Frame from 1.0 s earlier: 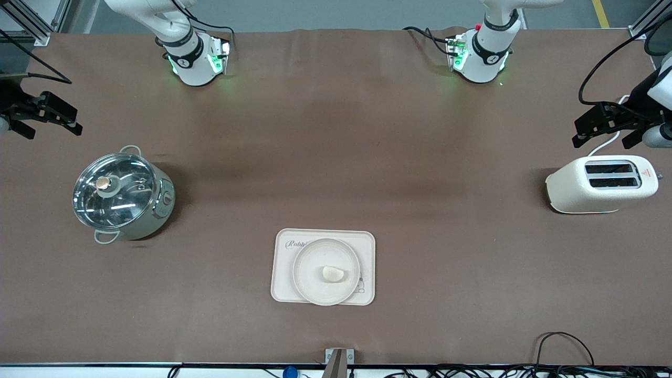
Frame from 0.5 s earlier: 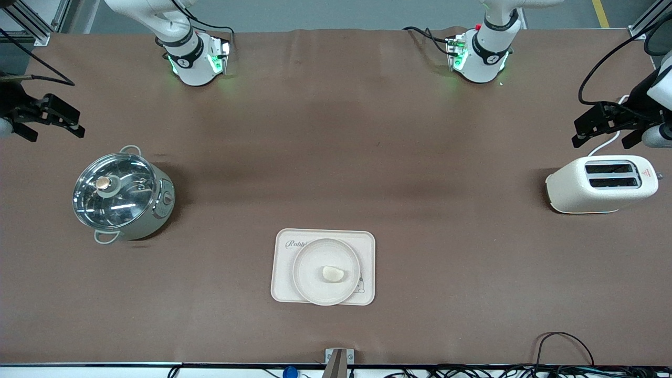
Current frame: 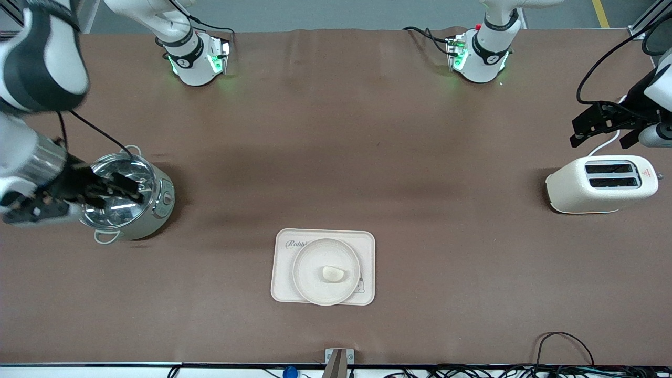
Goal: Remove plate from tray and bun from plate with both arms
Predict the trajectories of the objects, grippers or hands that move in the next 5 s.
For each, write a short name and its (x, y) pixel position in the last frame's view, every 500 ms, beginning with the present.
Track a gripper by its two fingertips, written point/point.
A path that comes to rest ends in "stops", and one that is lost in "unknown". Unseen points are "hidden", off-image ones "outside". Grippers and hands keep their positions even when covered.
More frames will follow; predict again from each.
round cream plate: (327, 272) (327, 272) (327, 272) (327, 272) (327, 272) (327, 271) (327, 270) (327, 262) (326, 227) (328, 213) (332, 200)
small white bun: (333, 274) (333, 274) (333, 274) (333, 274) (333, 274) (333, 273) (334, 270) (333, 263) (333, 227) (335, 212) (338, 200)
robot's right gripper: (105, 205)/(140, 200) (183, 246)/(215, 240) (239, 253)/(264, 250) (277, 257)/(295, 257) (286, 264)/(301, 265) (293, 265)/(298, 266) (295, 266)/(296, 266) (293, 262)/(294, 262) (293, 230)/(294, 230) (301, 199)/(302, 199) (303, 196)/(304, 196)

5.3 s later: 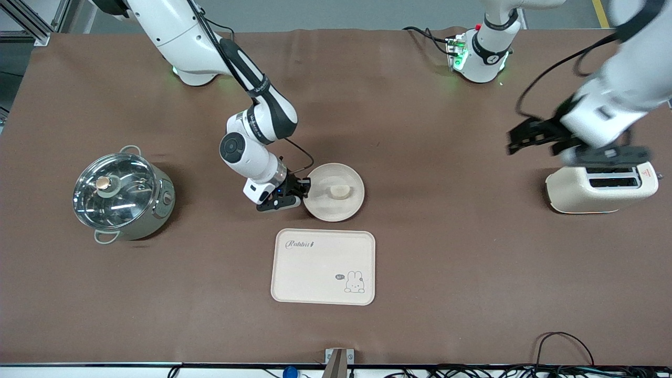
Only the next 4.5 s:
small white bun: (340, 191) (340, 191) hidden hidden hidden hidden hidden hidden hidden (488, 222)
robot's left gripper: (507, 152)/(547, 153) (378, 201)/(411, 195) (323, 199)/(352, 193) (325, 201)/(350, 194) (333, 199)/(340, 196) (352, 200)/(355, 200) (463, 226)/(466, 226) (481, 222)/(497, 223) (484, 224)/(520, 229) (533, 181)/(578, 184)
robot's right gripper: (302, 196)/(305, 195) (267, 209)/(290, 206) (167, 205)/(199, 201) (90, 165)/(130, 162) (24, 142)/(68, 137) (27, 140)/(71, 135) (30, 142)/(75, 137) (50, 151)/(94, 145) (50, 151)/(93, 145) (37, 149)/(81, 144)

